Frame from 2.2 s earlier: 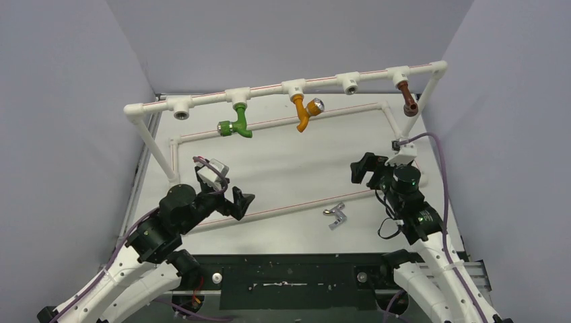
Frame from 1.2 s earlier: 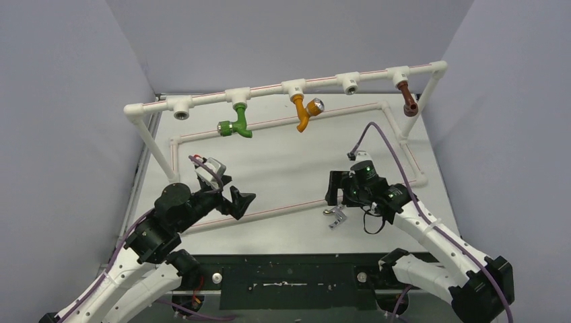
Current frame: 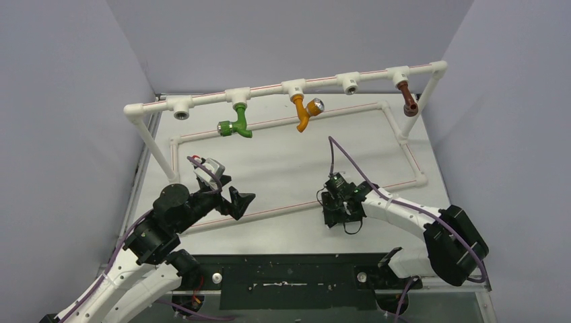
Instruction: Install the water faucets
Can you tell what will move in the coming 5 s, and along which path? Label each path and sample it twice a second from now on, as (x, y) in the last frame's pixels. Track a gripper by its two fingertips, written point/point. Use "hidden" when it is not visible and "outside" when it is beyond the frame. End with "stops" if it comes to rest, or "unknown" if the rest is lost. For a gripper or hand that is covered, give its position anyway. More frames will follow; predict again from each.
chrome faucet: hidden (326, 217) (326, 217) (326, 217) (326, 217) (324, 217) (321, 218) (309, 222) (295, 228) hidden hidden
robot's left gripper: (234, 177)/(255, 193) (234, 177)/(255, 193) (235, 178)/(256, 193) (235, 178)/(256, 193) (235, 178)/(257, 193) (236, 178)/(257, 193) (236, 179)/(257, 194) (239, 182)/(260, 195) (247, 193)/(266, 204) (256, 210)/(269, 218) (266, 223)/(272, 228)
robot's right gripper: (331, 223)/(346, 221) (329, 223)/(337, 221) (325, 217)/(339, 214) (323, 212)/(335, 210) (326, 218)/(337, 216) (326, 216)/(334, 214) (324, 221)/(331, 219) (312, 218)/(318, 215) (289, 232)/(292, 225) (279, 235)/(277, 227) (275, 235)/(272, 228)

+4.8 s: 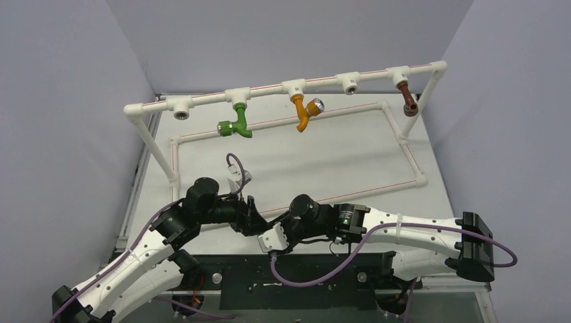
chrome faucet: hidden hidden hidden hidden (273, 222) (271, 208) (266, 193) (262, 188) stops
robot's left gripper: (264, 221)/(272, 227) (268, 226)/(272, 230) (269, 228)/(272, 231) (271, 230)/(272, 230) (266, 221)/(268, 222) (263, 206)/(265, 207) (259, 195)/(260, 196) (255, 190)/(255, 190) stops
robot's right gripper: (274, 234)/(271, 227) (276, 235)/(273, 229) (276, 233)/(273, 226) (276, 234)/(273, 226) (285, 216)/(286, 194) (287, 210)/(298, 196) (283, 197)/(289, 190) (273, 199)/(275, 195) (264, 198)/(265, 194) stops

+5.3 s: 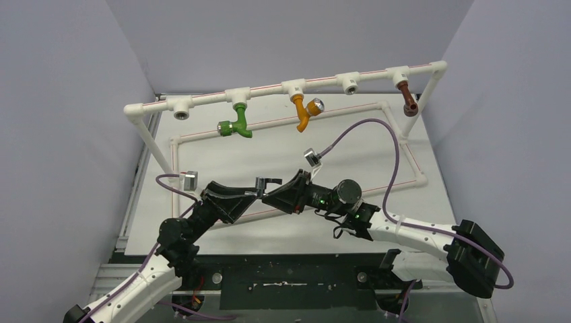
chrome faucet: (264, 188) (284, 186) (314, 169) (327, 159) (329, 157) (325, 156) (325, 155) (334, 149) (356, 136) (367, 127) (370, 122)
white pipe frame: (287, 143) (287, 143) (287, 143) (287, 143) (287, 143) (287, 143) (287, 145) (284, 153) stops
robot's left gripper: (256, 189)/(256, 194) (252, 181)/(258, 191) (245, 150)/(260, 166) (226, 105)/(255, 114) (203, 90)/(234, 93) (175, 67)/(205, 64) (171, 79)/(198, 76) (169, 93)/(192, 87) (160, 100)/(184, 90) stops
robot's right gripper: (264, 198)/(264, 196) (282, 197)/(284, 195) (311, 179)/(314, 177) (325, 168)/(329, 167) (326, 167)/(330, 166) (322, 166)/(326, 165) (322, 165)/(326, 164) (326, 161)/(330, 160) (348, 146)/(353, 145) (364, 137)/(368, 136) (364, 132)/(368, 131)

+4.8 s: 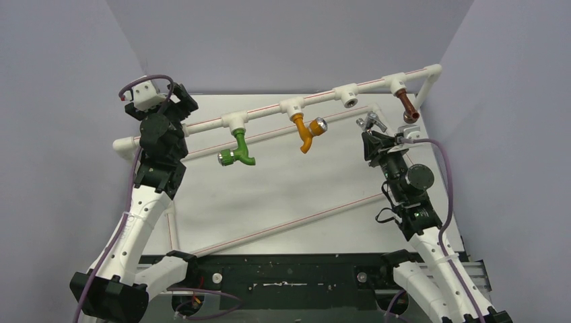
chrome faucet: (370, 123) (369, 120) (362, 117) (356, 114) (357, 111) (359, 109) (359, 106) (360, 105) (361, 105) stops
robot's right gripper: (366, 133)/(370, 132) (363, 131)/(367, 130) (364, 125)/(368, 123) (357, 122)/(361, 120) (360, 120)/(364, 118) (359, 117)/(363, 115) (358, 116)/(363, 114) stops

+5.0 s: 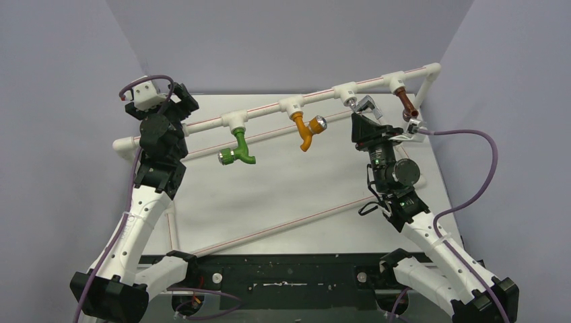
robot's right gripper: (356, 114)/(359, 115) (356, 115)/(358, 116) (356, 115)/(356, 117) (355, 115)/(354, 118) (355, 115)/(353, 118) (355, 114)/(353, 118) (356, 112)/(352, 123) (365, 124)/(367, 139) (366, 136)/(383, 141) (370, 131)/(397, 120) (358, 139)/(374, 117)

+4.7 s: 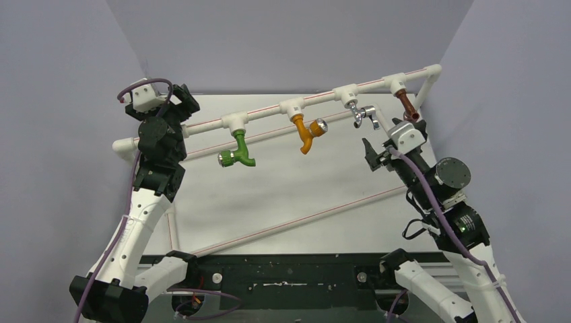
chrome faucet: (364, 114) (364, 114) (364, 114) (364, 114) (362, 116) (359, 119) (354, 120) (351, 119) (351, 116) stops
robot's right gripper: (364, 135)/(389, 118) (358, 138)/(371, 116) (358, 121)/(367, 105) (358, 114)/(360, 110) (356, 115)/(360, 111) (354, 115)/(360, 113) (353, 114)/(357, 114) (354, 113)/(356, 116) (354, 110)/(352, 113) (354, 106)/(351, 110) (363, 99)/(348, 114)

